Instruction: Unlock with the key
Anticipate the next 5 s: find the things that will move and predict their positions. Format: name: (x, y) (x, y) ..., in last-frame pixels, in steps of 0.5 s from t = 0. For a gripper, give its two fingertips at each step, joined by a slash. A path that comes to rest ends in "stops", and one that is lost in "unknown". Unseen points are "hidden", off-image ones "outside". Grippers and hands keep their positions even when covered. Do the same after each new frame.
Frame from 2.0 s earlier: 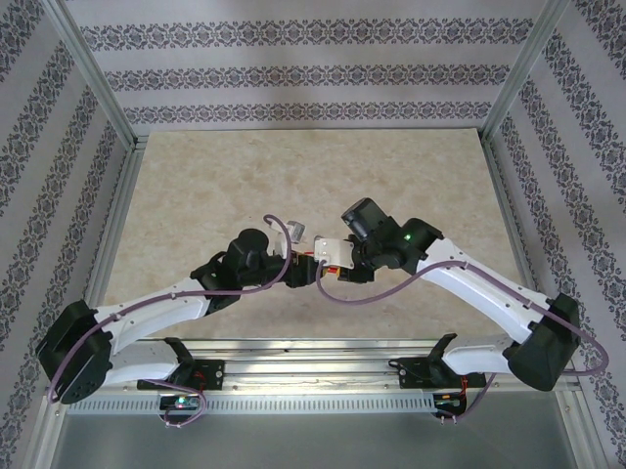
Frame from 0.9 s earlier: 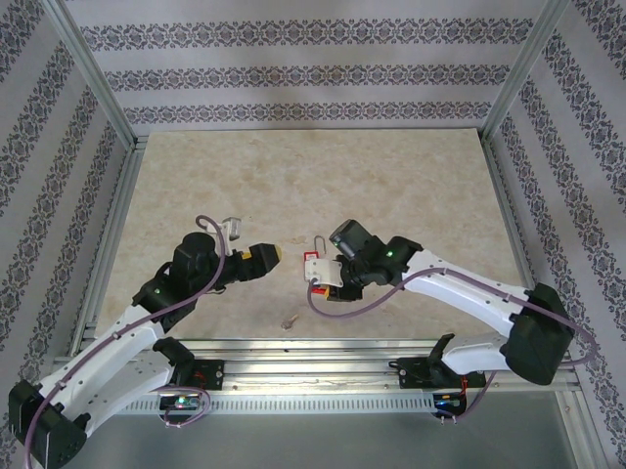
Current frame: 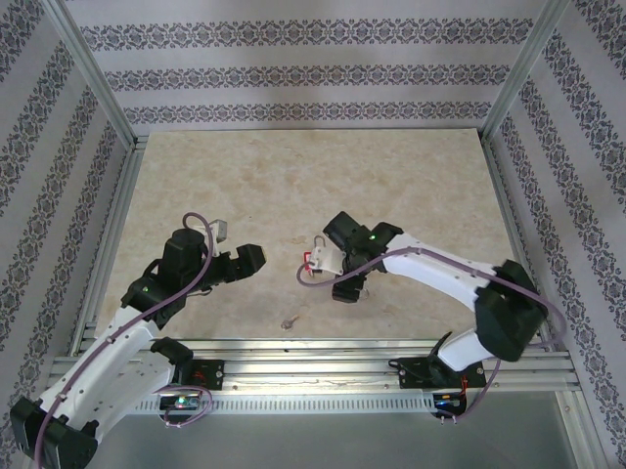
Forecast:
small silver keys: (290, 321) (290, 321) (290, 321) (292, 323) (294, 325) (302, 272) (295, 221) (295, 224) (296, 228) (296, 230) (279, 238)
robot's left gripper: (240, 262)/(264, 255) (232, 263)/(255, 258) (228, 269)/(251, 264) (227, 269)/(251, 264) (228, 270)/(252, 264) (259, 251)/(273, 249) (289, 229)/(296, 229) (294, 228)/(298, 228) (295, 232)/(297, 231) (295, 231)/(295, 231) (273, 238)/(273, 238)
robot's right gripper: (340, 293)/(345, 264) (285, 314)/(298, 310) (286, 318)/(301, 316) (287, 320)/(298, 319) (291, 314)/(291, 314) (310, 250)/(310, 250) (301, 214)/(301, 214) (300, 218)/(300, 218) (301, 222)/(301, 222) (301, 222)/(301, 222) (331, 267)/(355, 261)

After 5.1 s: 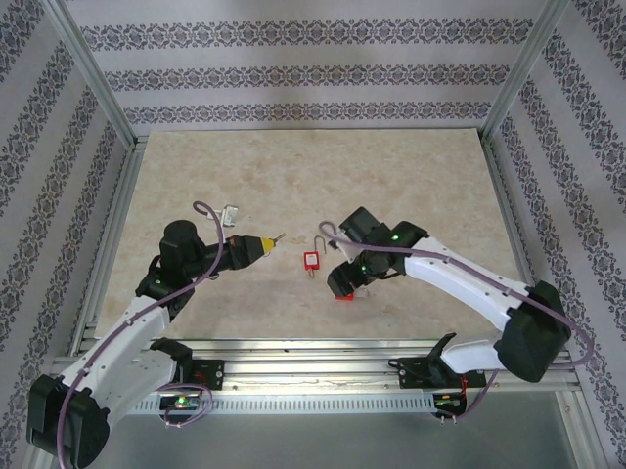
small silver keys: (275, 240) (274, 246) (272, 248) (275, 249) (281, 250) (295, 258) (300, 256) (302, 250) (302, 249) hidden hidden
robot's left gripper: (272, 243)/(272, 243) (270, 252)/(270, 252) (269, 252)/(269, 252) (267, 250)/(267, 250) (273, 256)/(273, 256) (296, 263)/(296, 263) (299, 257)/(299, 257) (303, 251)/(303, 251) (304, 250)/(304, 250) (306, 254)/(306, 254) (308, 257)/(308, 257)
robot's right gripper: (335, 287)/(357, 273) (350, 302)/(351, 276) (345, 303)/(344, 279) (342, 299)/(342, 289) (341, 253)/(341, 244) (332, 236)/(332, 226) (328, 246)/(327, 236) (326, 251)/(325, 241) (325, 254)/(325, 244) (326, 257)/(325, 247) (325, 259)/(324, 249)

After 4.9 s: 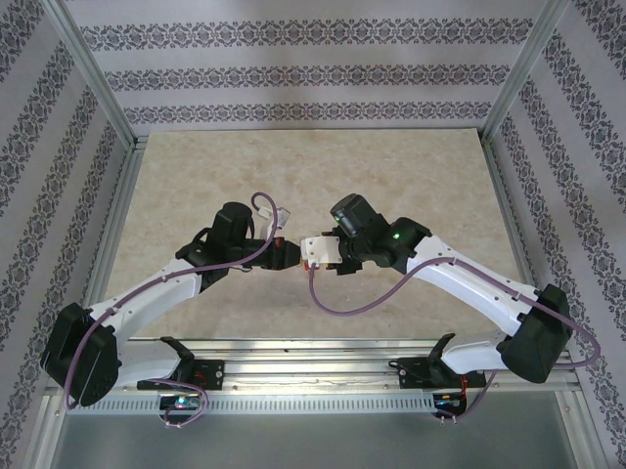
robot's left gripper: (307, 257)/(307, 257) (312, 258)/(312, 258) (318, 261)/(318, 261) (319, 254)/(319, 254) (319, 256)/(319, 256) (330, 256)/(330, 256) (331, 248)/(331, 248) (331, 254)/(331, 254) (333, 257)/(333, 257) (332, 255)/(332, 255) (334, 262)/(334, 262)
robot's right gripper: (325, 258)/(324, 248) (327, 260)/(327, 250) (333, 263)/(332, 254) (333, 259)/(333, 249) (333, 262)/(332, 252) (343, 258)/(342, 248) (344, 256)/(344, 246) (344, 256)/(342, 246) (345, 260)/(344, 250) (344, 258)/(344, 248) (347, 268)/(345, 258)

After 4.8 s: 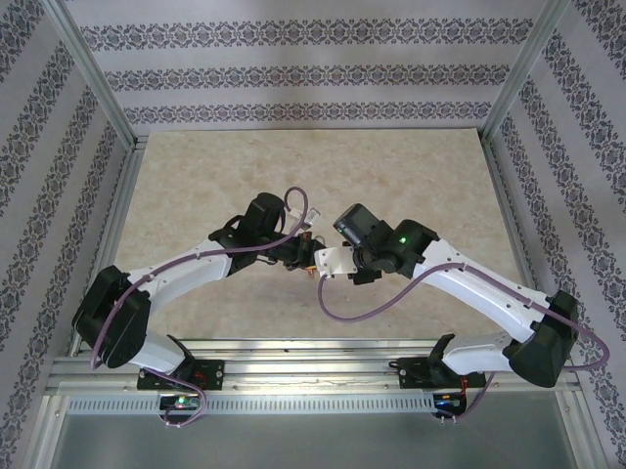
red padlock: hidden hidden (341, 255) hidden hidden hidden (318, 262) (313, 266) (312, 264) (310, 266) hidden
robot's left gripper: (334, 261)/(334, 261) (332, 257)/(332, 257) (328, 252)/(328, 252) (329, 256)/(329, 256) (331, 259)/(331, 259) (319, 259)/(319, 259) (308, 256)/(308, 256) (303, 246)/(309, 270) (268, 242)/(284, 282) (291, 272)/(307, 274) (301, 271)/(312, 263)
robot's right gripper: (347, 267)/(345, 257) (344, 262)/(344, 252) (339, 261)/(340, 251) (335, 264)/(333, 253) (337, 267)/(336, 256) (325, 272)/(325, 262) (312, 273)/(313, 264) (307, 280)/(307, 271) (306, 270)/(306, 260) (311, 263)/(310, 252) (312, 268)/(310, 257)

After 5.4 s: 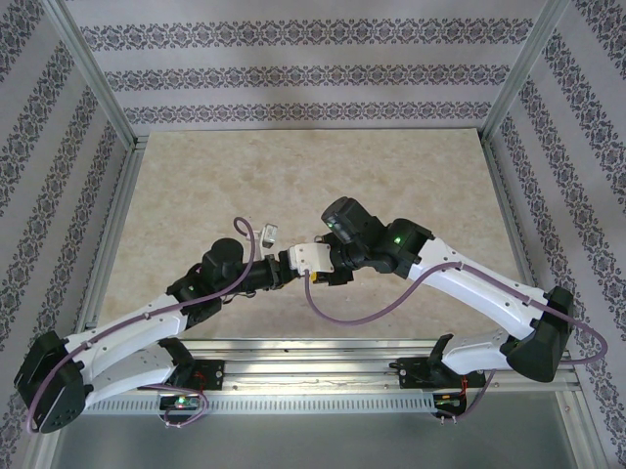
red padlock: hidden hidden (306, 260) (304, 255) (300, 250) (297, 244) (296, 243) (295, 245) (291, 251) stops
robot's left gripper: (305, 268)/(313, 262) (310, 265)/(313, 264) (299, 260)/(302, 258) (286, 248)/(289, 246) (286, 244)/(288, 242) (285, 243)/(287, 241) (285, 243)/(287, 241) (284, 246)/(286, 244) (277, 252)/(278, 251) stops
robot's right gripper: (310, 273)/(309, 262) (310, 276)/(309, 265) (317, 269)/(321, 244) (321, 240)/(333, 240) (316, 237)/(323, 241) (317, 237)/(323, 241) (311, 239)/(317, 242) (308, 244)/(308, 244) (314, 246)/(314, 246) (314, 246)/(317, 248) (319, 243)/(328, 244)

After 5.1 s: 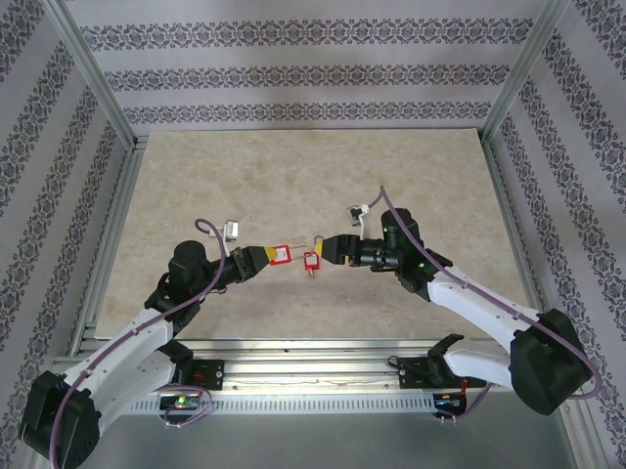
red padlock: (287, 254) (286, 258) (285, 261) (284, 264) (284, 266) (285, 266) (284, 267) (282, 269) (283, 274) (285, 279) (286, 283)
robot's left gripper: (273, 254)/(275, 252) (272, 257)/(274, 256) (272, 261)/(274, 260) (271, 261)/(273, 261) (271, 263)/(274, 262) (271, 262)/(274, 262) (271, 263)/(273, 263) (269, 264)/(272, 263) (270, 265)/(272, 264) (273, 268)/(275, 268) (274, 269)/(276, 269)
robot's right gripper: (316, 248)/(326, 248) (305, 242)/(315, 243) (299, 251)/(311, 252) (294, 254)/(306, 254) (297, 252)/(309, 252) (299, 256)/(310, 256) (294, 262)/(304, 263) (292, 265)/(297, 266) (292, 269)/(294, 269) (291, 277)/(295, 277) (296, 280)/(296, 280)

